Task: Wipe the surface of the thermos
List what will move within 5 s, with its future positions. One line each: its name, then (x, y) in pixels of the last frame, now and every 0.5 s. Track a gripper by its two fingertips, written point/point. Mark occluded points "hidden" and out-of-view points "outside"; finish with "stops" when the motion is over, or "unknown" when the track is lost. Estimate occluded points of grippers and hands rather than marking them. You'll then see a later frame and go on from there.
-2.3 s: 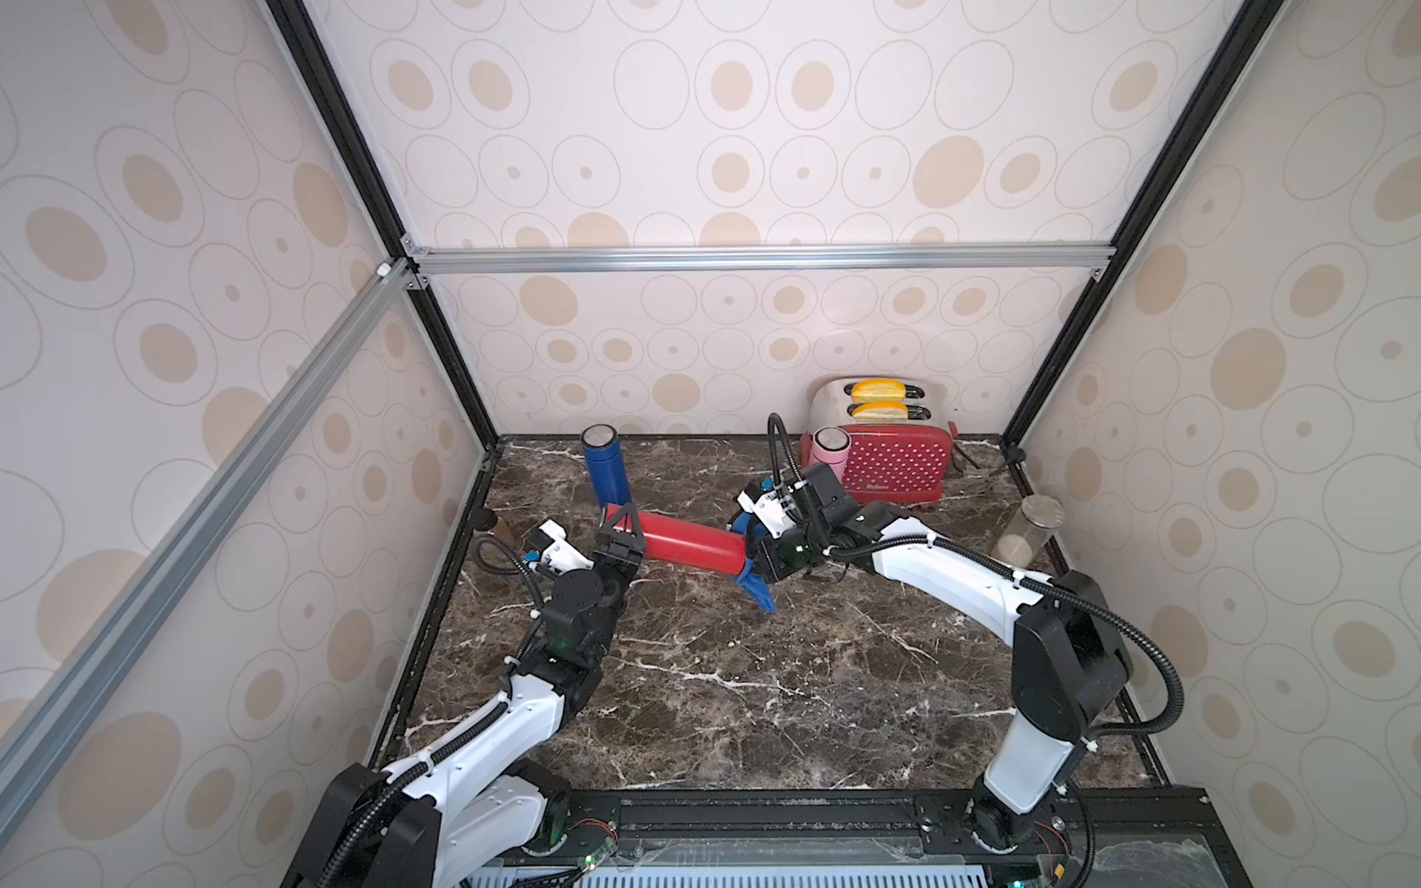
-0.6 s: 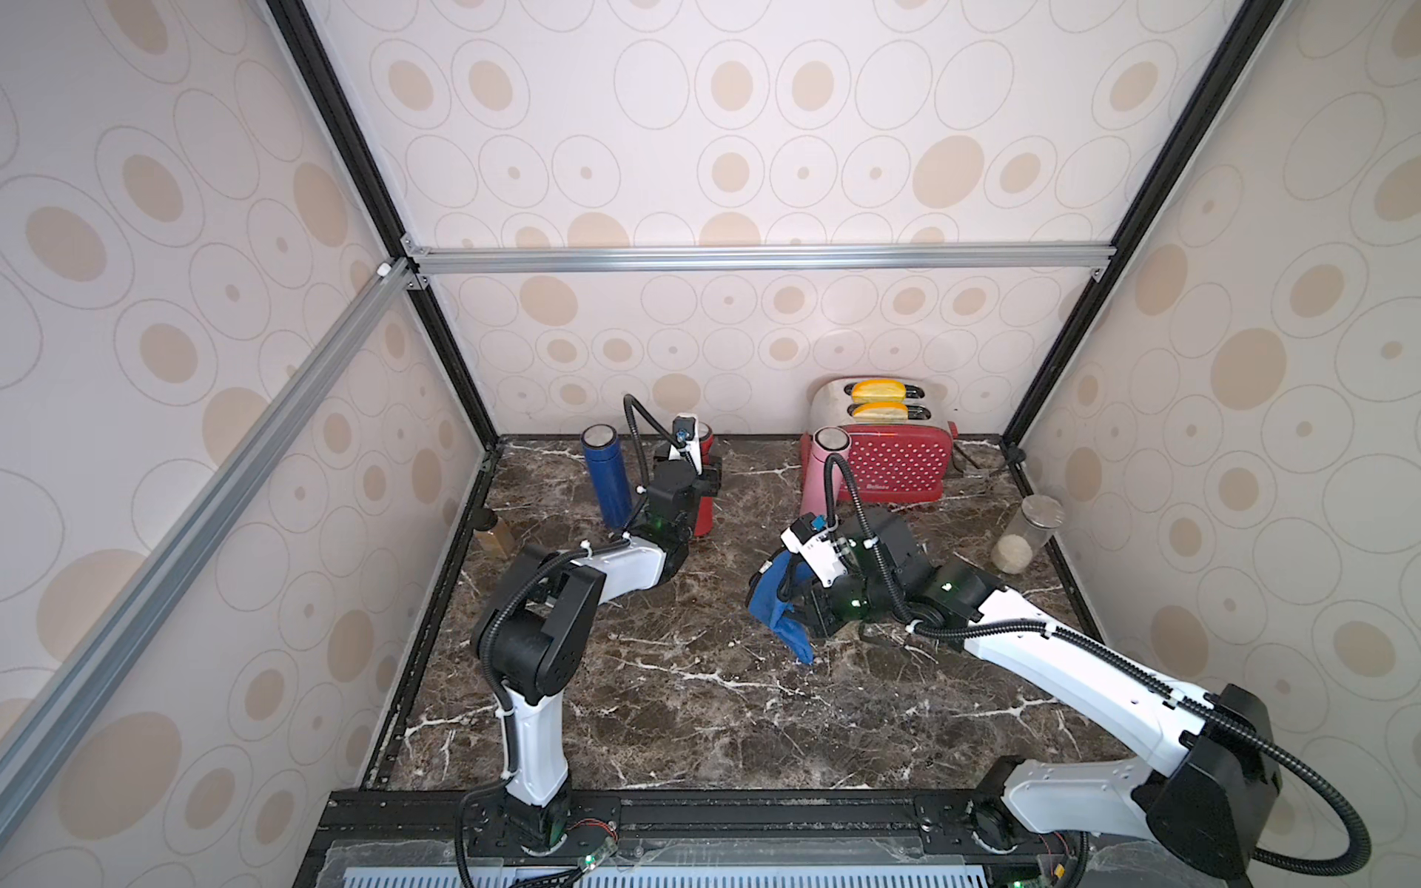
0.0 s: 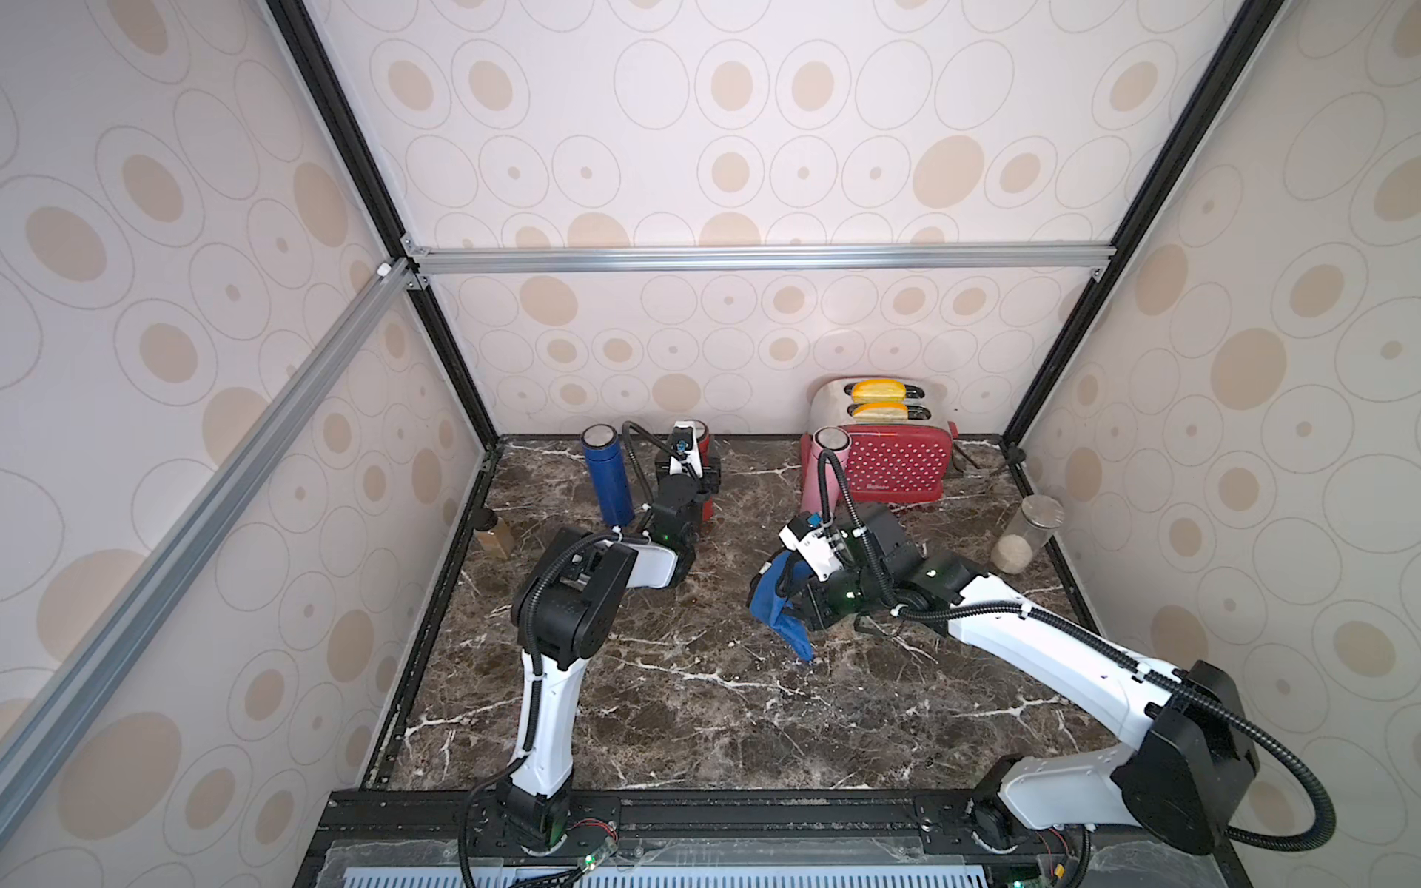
blue cloth: (782, 599) (782, 599) (780, 599) (774, 598) (740, 609) (731, 632) (736, 628) (737, 630) (739, 637) stops
left gripper: (682, 468)/(717, 468) (679, 471)/(720, 471) (676, 477)/(724, 477) (674, 486)/(722, 487) (650, 524)/(689, 525) (630, 552)/(663, 554) (650, 568)/(676, 578) (699, 596)/(724, 609) (728, 627)/(759, 639) (726, 637)/(759, 650) (730, 637)/(748, 645)
right gripper: (786, 591)/(791, 602) (786, 591)/(791, 602) (784, 591)/(789, 602) (778, 591)/(782, 602) (734, 603)/(742, 611) (714, 633)/(731, 641) (727, 628)/(752, 644) (778, 549)/(799, 578) (808, 456)/(822, 488) (801, 433)/(814, 464) (803, 435)/(817, 466)

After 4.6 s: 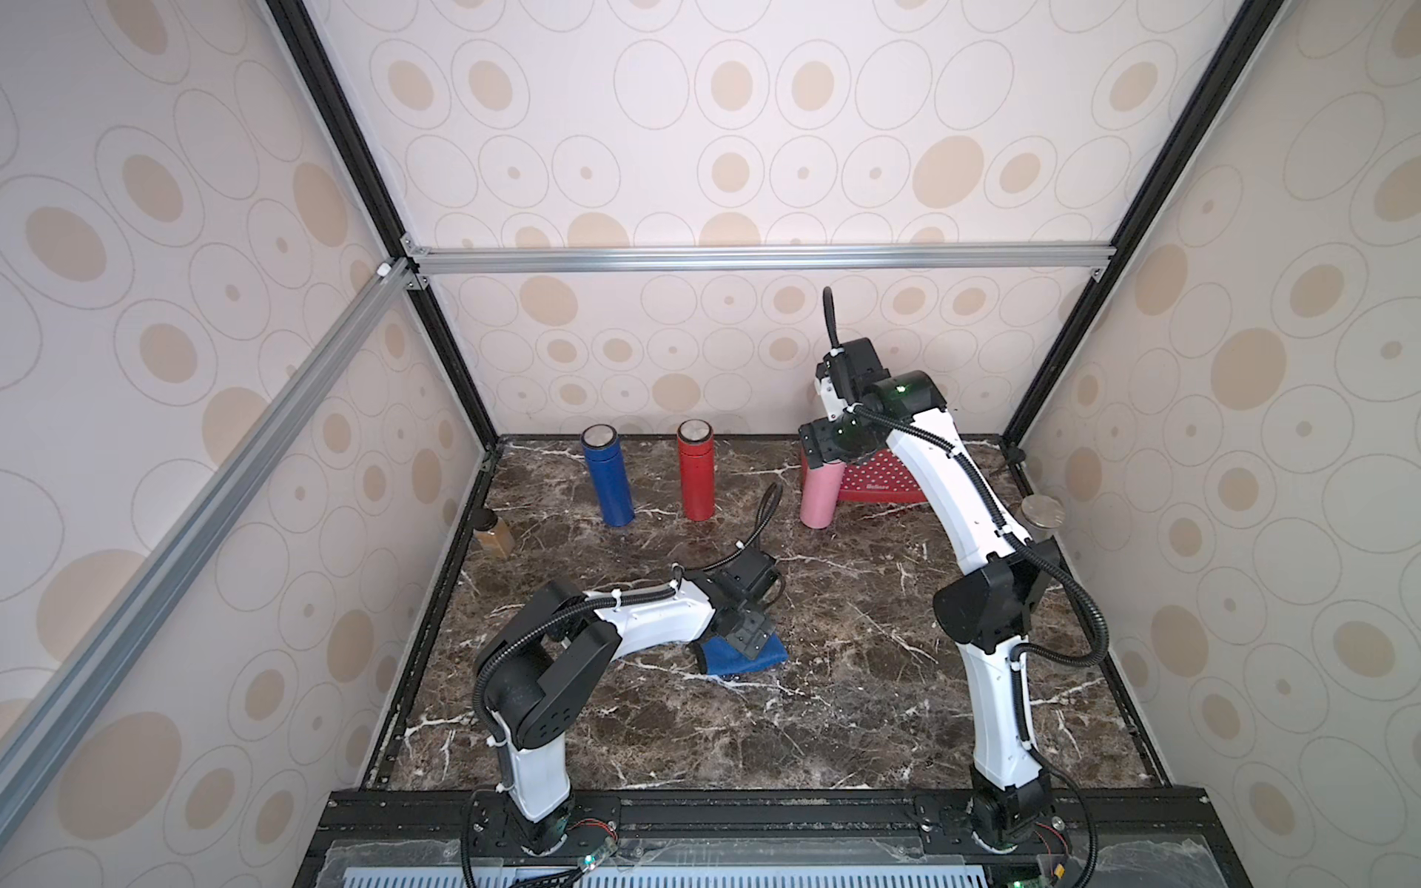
pink thermos: (824, 477) (824, 477) (824, 477) (824, 477) (824, 477) (822, 477) (788, 504) (741, 567) (724, 599) stops
blue cloth: (739, 639) (737, 644) (730, 653) (716, 666) (707, 668) (701, 667) (699, 637) (686, 603) (682, 578) (685, 577) (689, 598)
left gripper: (726, 637)/(759, 650) (731, 637)/(746, 644) (725, 645)/(739, 651) (715, 657)/(728, 662) (707, 659)/(720, 664) (700, 659)/(713, 664) (693, 630)/(704, 637) (680, 592)/(683, 603) (674, 571)/(676, 584) (676, 573)/(679, 586) (684, 591)/(685, 604)
right gripper: (802, 433)/(815, 464) (804, 435)/(817, 466) (813, 426)/(825, 455) (808, 431)/(819, 462) (806, 434)/(817, 464) (806, 436)/(817, 465) (774, 469)/(790, 497) (727, 539)/(750, 564) (709, 576)/(735, 603) stops

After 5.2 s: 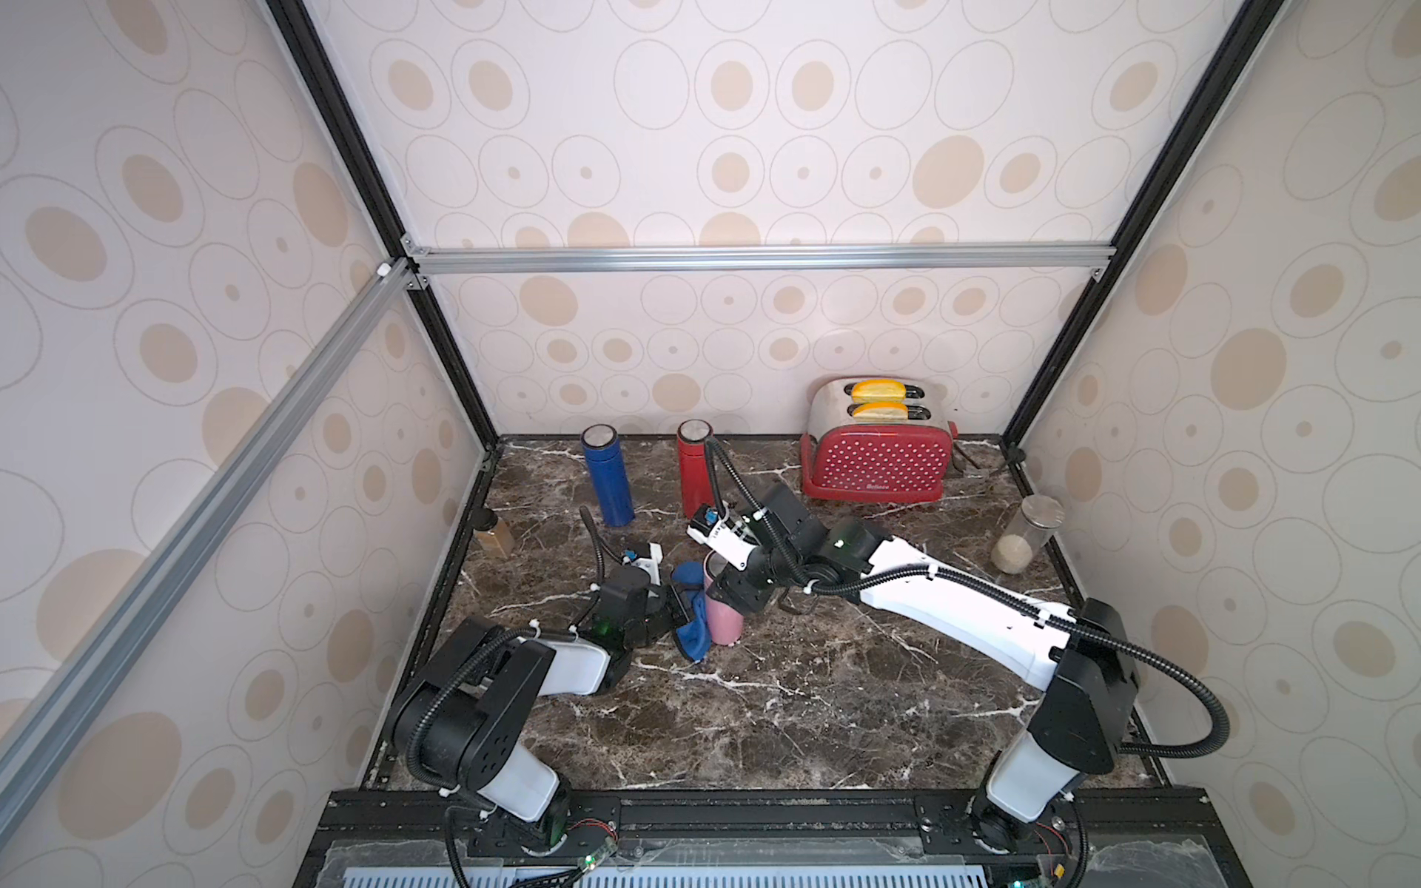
blue cloth: (690, 610) (693, 619) (697, 564) (697, 593) (702, 598) (713, 566) (713, 622) (715, 593) (714, 633) (711, 627) (709, 638)
left gripper: (688, 602)/(688, 615) (688, 608)/(688, 622) (688, 566)/(690, 579) (693, 588)/(693, 602) (699, 592)/(700, 605) (708, 568)/(713, 582) (715, 615)/(719, 628) (717, 595)/(722, 608) (718, 632)/(723, 645) (707, 634)/(715, 645) (703, 648)/(711, 657)

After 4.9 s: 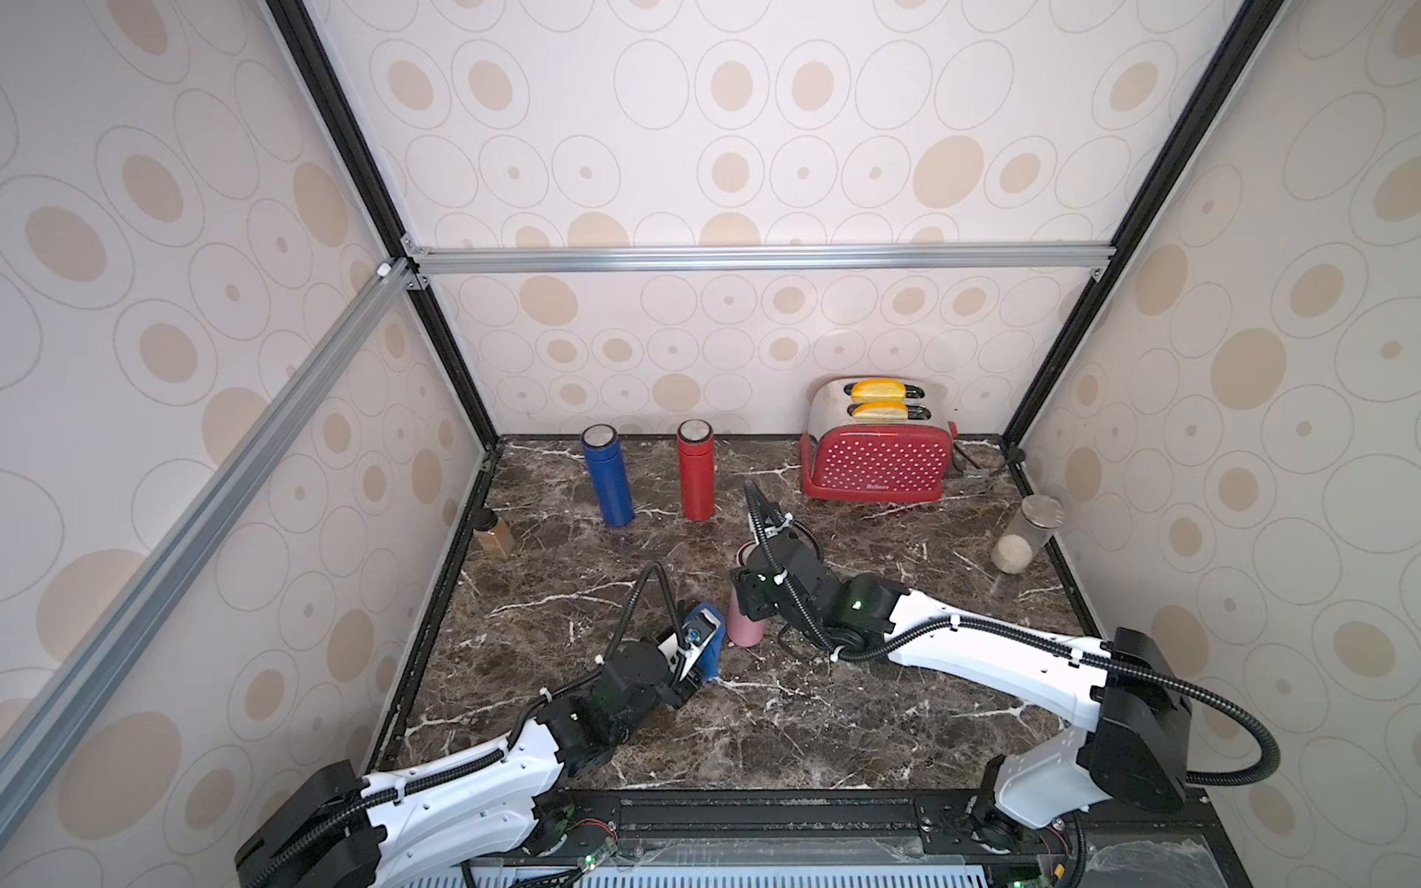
pink thermos: (748, 599) (748, 599) hidden (742, 599) hidden hidden (728, 593) hidden hidden (717, 593) (715, 593)
blue cloth: (702, 639) (739, 635) (750, 626) (739, 640) (732, 633) (729, 624) (731, 637) (729, 631) stops
left gripper: (695, 650)/(704, 659) (733, 639)/(742, 646) (744, 630)/(755, 637) (737, 643)/(749, 650) (730, 635)/(742, 640) stops
right gripper: (735, 586)/(759, 615) (733, 586)/(759, 615) (733, 584)/(759, 613) (731, 581)/(758, 610) (723, 573)/(750, 601) (712, 567)/(741, 593) (708, 568)/(737, 593) stops

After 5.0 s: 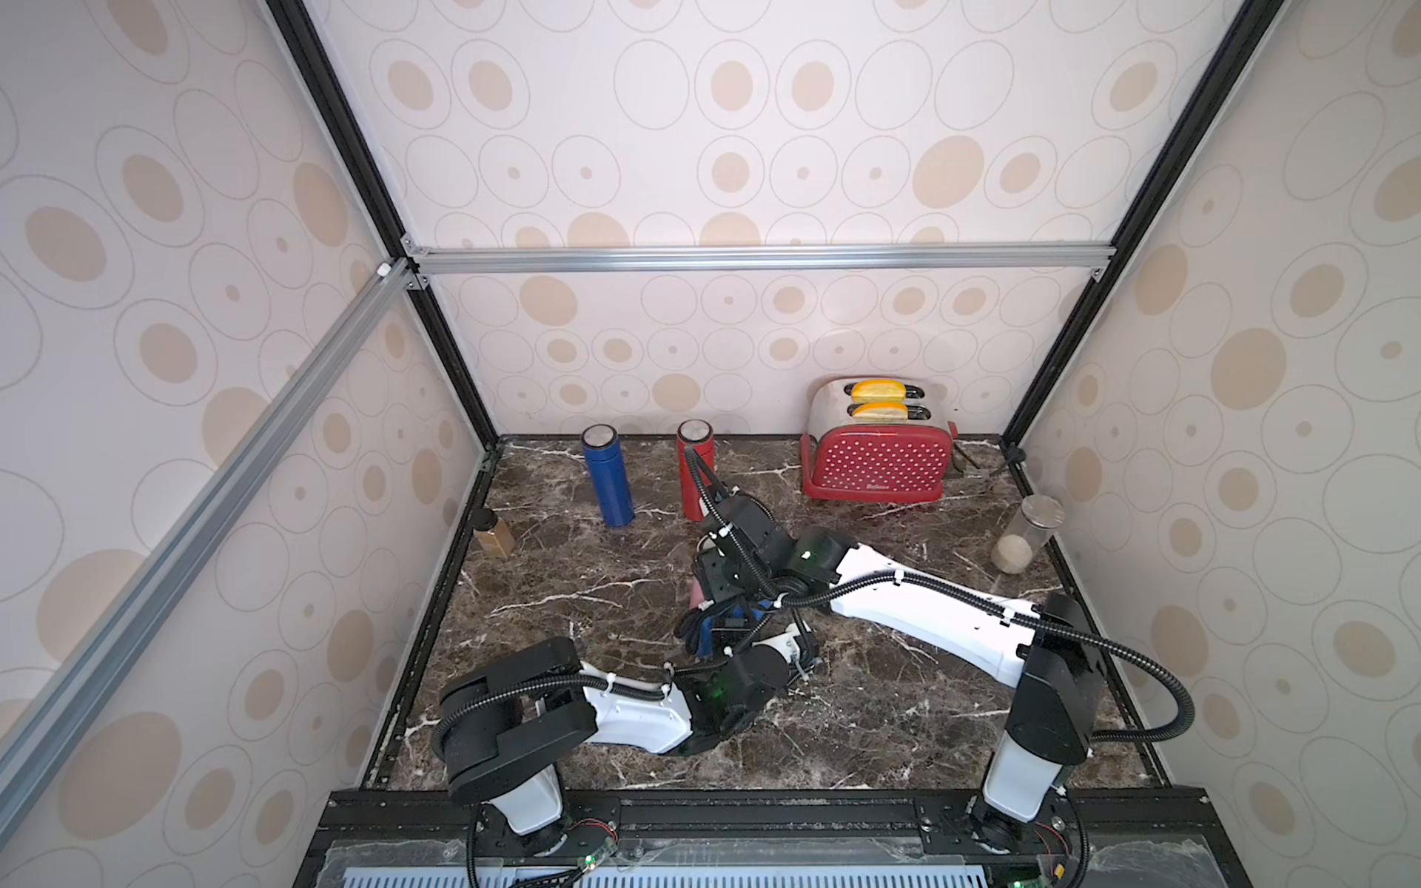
pink thermos: (715, 593) (739, 593) (764, 593) stops
blue cloth: (722, 628) (688, 630) (670, 615) (671, 593) (696, 577) (714, 588) (728, 588) (739, 581) stops
left gripper: (728, 633)/(739, 639) (693, 639)/(704, 646) (664, 623)/(673, 631) (656, 599)/(662, 609) (679, 579)/(682, 592) (702, 584)/(704, 596) (718, 582)/(720, 593) (730, 576)/(732, 587) stops
right gripper: (697, 571)/(728, 597) (735, 566)/(759, 593) (760, 574)/(783, 605) (772, 582)/(794, 614) (763, 586)/(783, 616) (749, 584)/(769, 614) (748, 584)/(768, 613) (756, 584)/(774, 614) (763, 583)/(781, 613) (769, 576)/(790, 606) (770, 575)/(792, 603)

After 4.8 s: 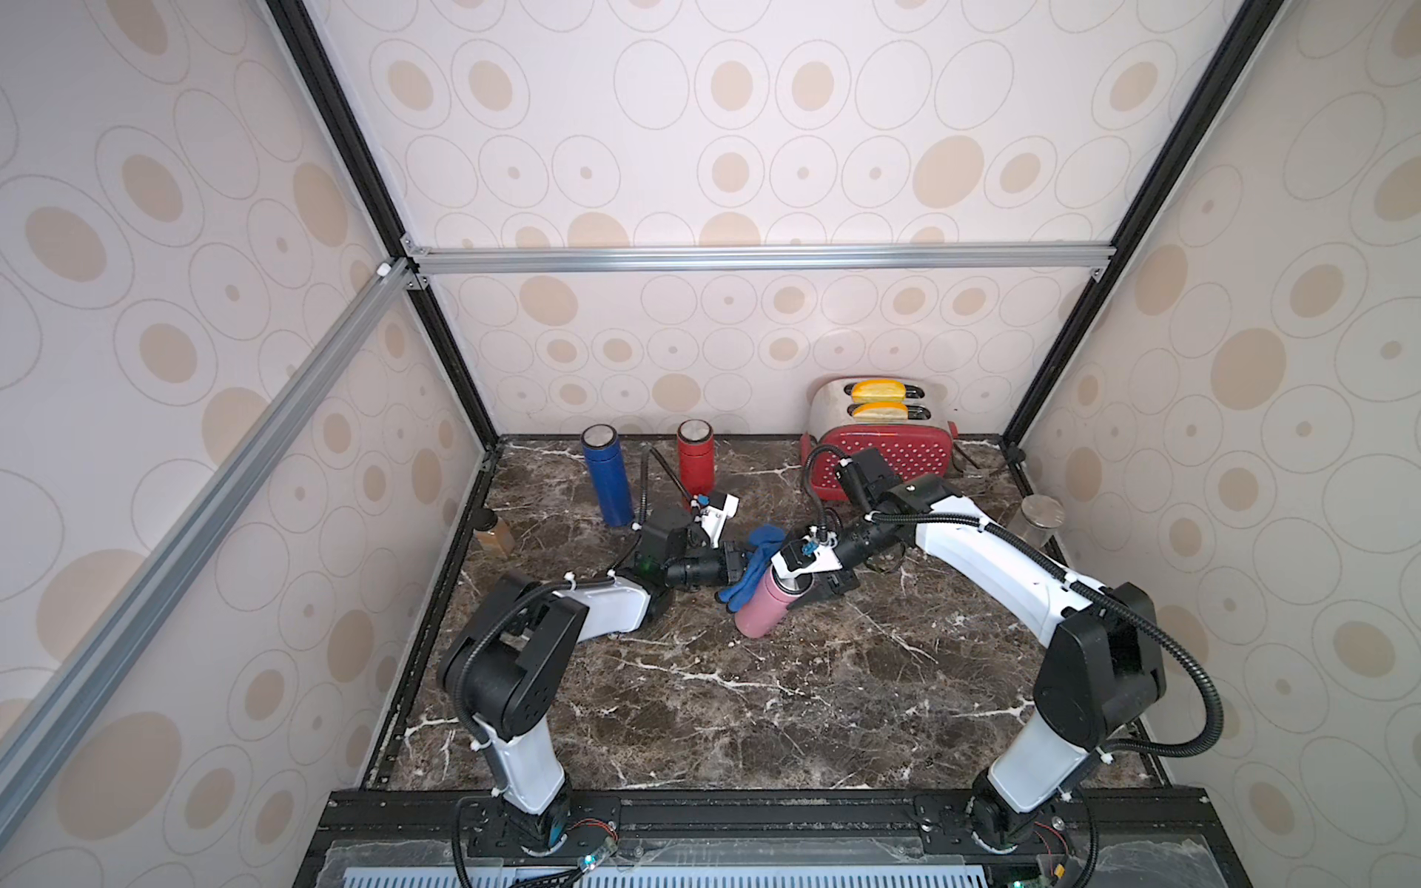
blue cloth: (750, 568) (735, 595) (730, 601) (726, 608) (708, 603) (689, 587) (700, 560) (727, 541) (736, 546) (742, 556) (751, 547)
left gripper: (739, 562)/(742, 573) (728, 588)/(731, 599) (725, 591)/(727, 602) (723, 594)/(723, 605) (707, 591)/(707, 602) (688, 580)/(688, 593) (694, 557)/(694, 570) (725, 533)/(725, 547) (732, 540)/(732, 553) (736, 553)/(735, 566) (750, 543)/(749, 556)
right gripper: (773, 573)/(795, 602) (766, 577)/(788, 606) (758, 580)/(781, 609) (749, 583)/(773, 612) (742, 577)/(758, 606) (738, 570)/(745, 599) (737, 569)/(739, 596) (736, 575)/(734, 600) (739, 578)/(739, 604) (745, 579)/(748, 605) (752, 579)/(753, 604)

